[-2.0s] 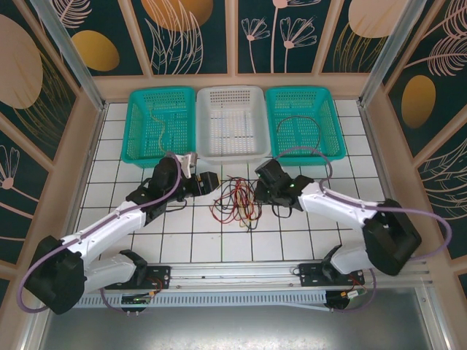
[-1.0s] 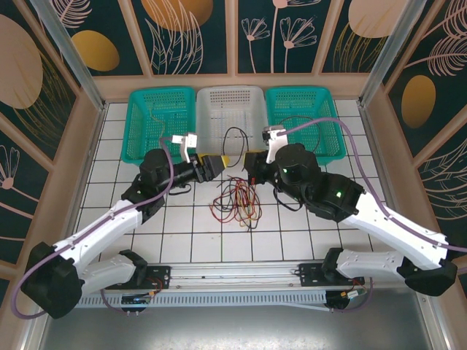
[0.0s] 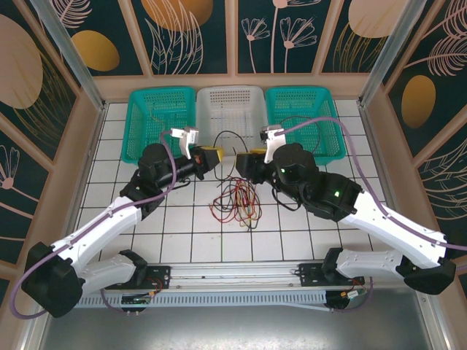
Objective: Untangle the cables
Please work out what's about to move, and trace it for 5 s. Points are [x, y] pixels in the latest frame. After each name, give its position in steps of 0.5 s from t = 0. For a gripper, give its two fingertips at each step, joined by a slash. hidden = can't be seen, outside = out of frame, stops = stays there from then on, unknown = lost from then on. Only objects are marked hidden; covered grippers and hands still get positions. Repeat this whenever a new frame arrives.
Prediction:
short black cable: [229, 155] [233, 158] [235, 157] [230, 145] [216, 112] [221, 98] [238, 131] stops
robot's left gripper: [222, 150]/[223, 150] [228, 156]/[228, 156] [229, 156]/[229, 157] [227, 141]/[227, 141] [194, 113]/[194, 113] [211, 83]/[211, 83] [224, 107]/[236, 102] [191, 131]/[205, 129] [194, 167]/[205, 163] [199, 171]/[208, 168] [221, 182]/[228, 180]
robot's right gripper: [238, 155]/[250, 152] [262, 147]/[275, 151] [247, 152]/[254, 154] [251, 156]/[251, 156] [249, 162]/[249, 163] [286, 163]/[295, 171] [280, 174]/[294, 182] [257, 182]/[271, 186] [252, 187]/[262, 189] [255, 187]/[256, 187] [250, 164]/[251, 164]

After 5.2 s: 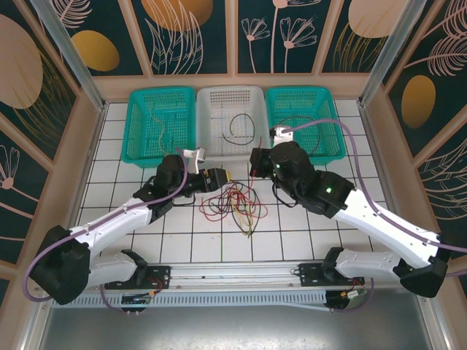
red cable: [246, 191] [250, 185] [252, 180] [254, 177] [257, 174] [258, 169] [260, 165] [252, 153] [247, 146] [247, 143] [234, 127]
yellow cable: [244, 212] [244, 212] [244, 211] [244, 211] [244, 210] [244, 208] [246, 207] [245, 201] [244, 196] [244, 192] [250, 190]
robot's left gripper: [222, 176]/[230, 175] [223, 167]/[230, 170] [237, 165]/[245, 175] [249, 169]/[253, 176] [251, 167]/[256, 179] [260, 167]/[261, 168] [261, 160]/[261, 160] [255, 146]/[255, 146] [253, 137]/[253, 137] [253, 136]/[253, 136] [220, 100]/[220, 100]
robot's right gripper: [254, 151]/[254, 151] [258, 143]/[258, 143] [255, 132]/[255, 132] [258, 128]/[258, 128] [269, 124]/[269, 124] [271, 121]/[271, 121] [287, 119]/[287, 119] [284, 139]/[300, 146] [253, 178]/[267, 183] [251, 180]/[255, 181] [274, 188]/[274, 188]

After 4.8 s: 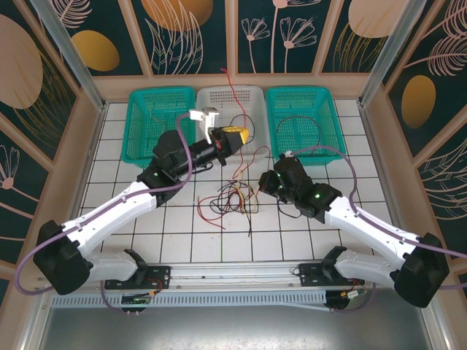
red cable: [247, 139] [216, 109] [190, 73] [212, 74] [234, 89] [228, 94] [223, 98] [234, 100] [234, 101] [250, 99] [281, 97]
yellow cable: [246, 188] [256, 194] [264, 196] [266, 193] stops
robot's left gripper: [246, 130]/[246, 130] [184, 79]/[184, 79] [189, 49]/[189, 49] [218, 50]/[218, 50] [233, 54]/[233, 54] [236, 61]/[236, 61] [237, 64]/[237, 64] [238, 69]/[238, 69] [238, 68]/[238, 68] [230, 73]/[241, 72] [204, 116]/[221, 116]
robot's right gripper: [262, 179]/[262, 179] [281, 199]/[282, 199] [280, 202]/[294, 207] [278, 158]/[295, 162] [244, 99]/[262, 98] [232, 102]/[246, 101] [230, 107]/[243, 105] [232, 114]/[245, 111] [232, 110]/[236, 109] [247, 99]/[247, 99] [313, 59]/[313, 60]

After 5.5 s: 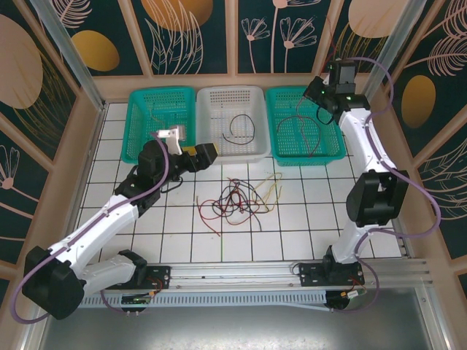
red cable: [313, 95] [294, 101] [302, 106] [307, 109] [311, 112] stops
long black cable: [231, 200] [231, 200] [231, 200] [231, 200] [231, 200] [231, 200] [232, 199] [235, 192] [237, 174] [235, 166] [232, 165]
robot's left gripper: [196, 148]/[215, 146] [195, 155]/[214, 152] [193, 157]/[212, 154] [198, 168]/[212, 163] [198, 170]/[211, 165] [197, 174]/[210, 169] [194, 178]/[208, 174] [202, 172]/[214, 170] [212, 159]/[222, 161] [226, 151]/[236, 157] [233, 146]/[238, 152]
robot's right gripper: [311, 90]/[311, 90] [305, 95]/[313, 102] [315, 102]/[326, 109] [274, 189]/[287, 193] [264, 187]/[274, 190] [235, 190]/[246, 191] [233, 188]/[235, 188] [236, 176]/[236, 176] [241, 158]/[241, 158] [237, 147]/[237, 147] [232, 149]/[232, 149]

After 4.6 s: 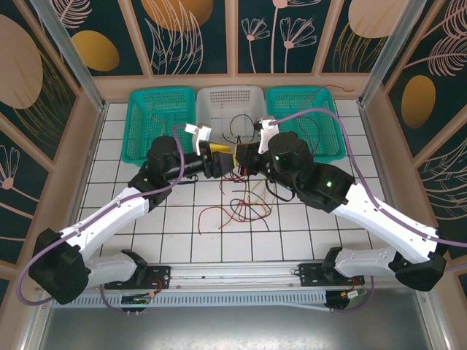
long black cable: [235, 164] [231, 165] [232, 160] [228, 157] [227, 156] [227, 159] [226, 161] [223, 155] [226, 144] [232, 117] [228, 109]
red cable: [231, 206] [231, 206] [231, 206] [231, 206] [231, 206] [232, 211] [233, 219] stops
robot's left gripper: [230, 149]/[239, 156] [234, 148]/[238, 152] [235, 142]/[236, 142] [234, 139]/[234, 139] [233, 136]/[233, 136] [233, 134]/[233, 134] [221, 124]/[221, 124] [216, 115]/[216, 115] [222, 104]/[222, 104] [220, 58]/[220, 58] [217, 69]/[229, 65]
robot's right gripper: [237, 147]/[237, 147] [231, 150]/[231, 150] [251, 143]/[266, 145] [249, 168]/[262, 170] [243, 167]/[256, 169] [247, 175]/[259, 177] [261, 190]/[272, 193] [265, 191]/[274, 194] [256, 181]/[266, 183] [260, 175]/[270, 177] [262, 175]/[273, 177]

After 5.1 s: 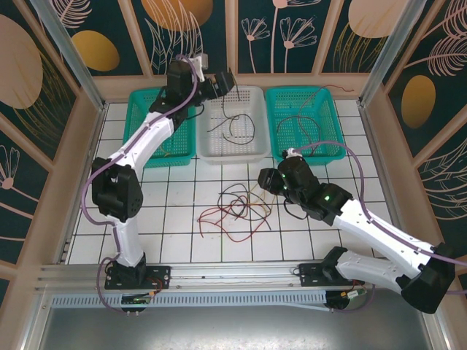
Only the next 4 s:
long black cable: [227, 109] [215, 137] [217, 173] [217, 173] [219, 155] [221, 137] [223, 119] [224, 123] [224, 126]
robot's left gripper: [217, 82]/[231, 77] [198, 110]/[214, 109] [210, 99]/[228, 95] [200, 109]/[220, 106] [200, 184]/[213, 184] [207, 179]/[208, 179] [217, 104]/[217, 104] [216, 105]/[229, 103] [194, 144]/[205, 144]
robot's right gripper: [262, 175]/[273, 177] [252, 178]/[266, 180] [251, 169]/[265, 171] [248, 171]/[262, 173] [237, 179]/[250, 180] [242, 176]/[254, 178] [248, 171]/[260, 174] [257, 178]/[270, 182] [245, 193]/[258, 195]

